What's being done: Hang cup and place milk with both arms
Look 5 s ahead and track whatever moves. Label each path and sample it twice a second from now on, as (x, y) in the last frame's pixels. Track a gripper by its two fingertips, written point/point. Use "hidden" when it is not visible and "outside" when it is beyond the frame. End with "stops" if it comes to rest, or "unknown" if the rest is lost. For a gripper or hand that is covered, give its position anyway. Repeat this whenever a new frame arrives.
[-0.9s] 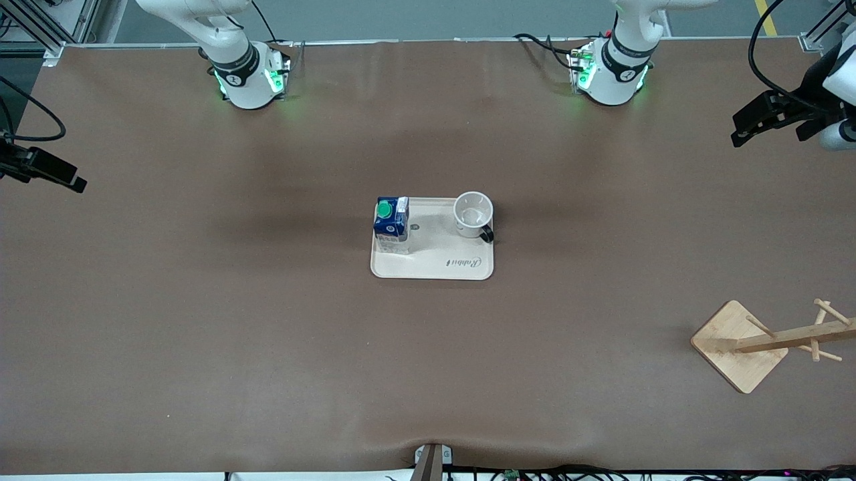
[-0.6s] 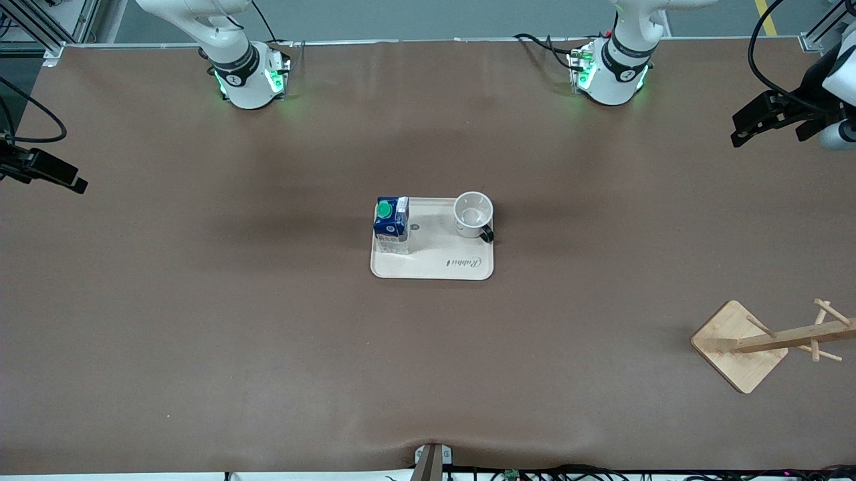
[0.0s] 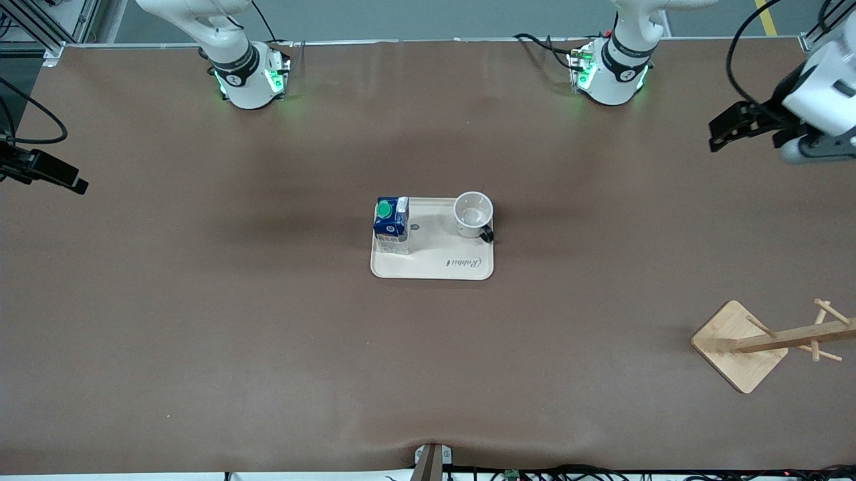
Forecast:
white smiley mug: (473, 215) (473, 215) (473, 215) (473, 215) (472, 216) (470, 219) (467, 221) (469, 229) (512, 239) (566, 246) (629, 248)
robot's left gripper: (713, 147)/(771, 144) (638, 174)/(690, 172) (553, 178)/(597, 170) (482, 191)/(517, 176) (471, 202)/(495, 186) (474, 204)/(487, 194) (480, 209)/(482, 207) (478, 220)/(480, 219) (532, 229)/(535, 228) (589, 239)/(592, 239) (657, 244)/(661, 243)
robot's right gripper: (34, 180)/(84, 189) (35, 180)/(84, 190) (37, 182)/(86, 192) (36, 183)/(85, 192) (36, 183)/(85, 192) (39, 185)/(88, 194) (37, 185)/(86, 195) (38, 185)/(88, 194) (69, 195)/(118, 202) (108, 212)/(157, 213) (151, 227)/(198, 224)

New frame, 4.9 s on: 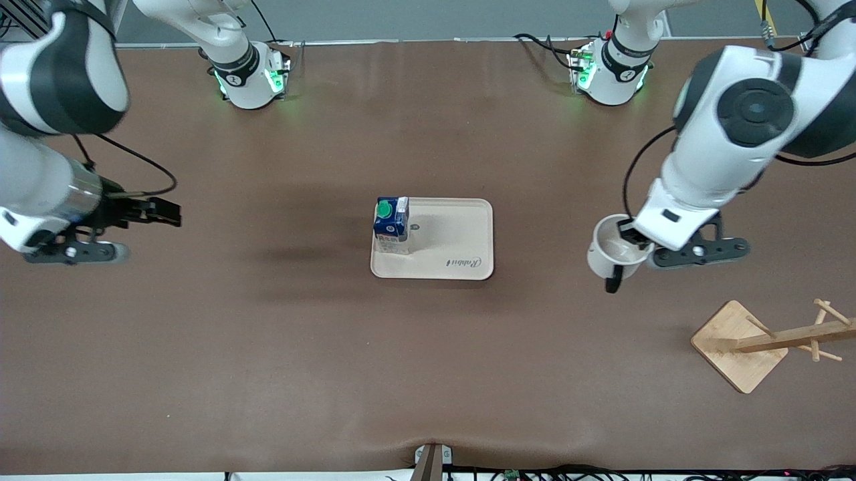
white smiley mug: (617, 249) (688, 247) (745, 248) (773, 262) (791, 275) (805, 277) (807, 289) (801, 307) (802, 306) (800, 315) (799, 318)
blue and white milk carton: (392, 224) (392, 224) (392, 224) (392, 224) (391, 226) (371, 229) (303, 237) (218, 247) (181, 248) (182, 242) (183, 240)
robot's left gripper: (643, 244)/(646, 244) (718, 247)/(721, 247) (772, 243)/(775, 243) (794, 260)/(797, 260) (812, 273)/(815, 273) (826, 272)/(829, 271) (837, 274)/(840, 273) (824, 281)/(846, 277) (803, 281)/(843, 272) (787, 257)/(832, 249) (782, 231)/(834, 221)
robot's right gripper: (132, 224)/(180, 222) (252, 234)/(293, 231) (341, 212)/(382, 214) (367, 213)/(407, 215) (374, 215)/(409, 218) (372, 218)/(394, 221) (280, 229)/(303, 234) (186, 243)/(209, 247) (147, 242)/(168, 244) (152, 234)/(172, 236) (137, 222)/(173, 225)

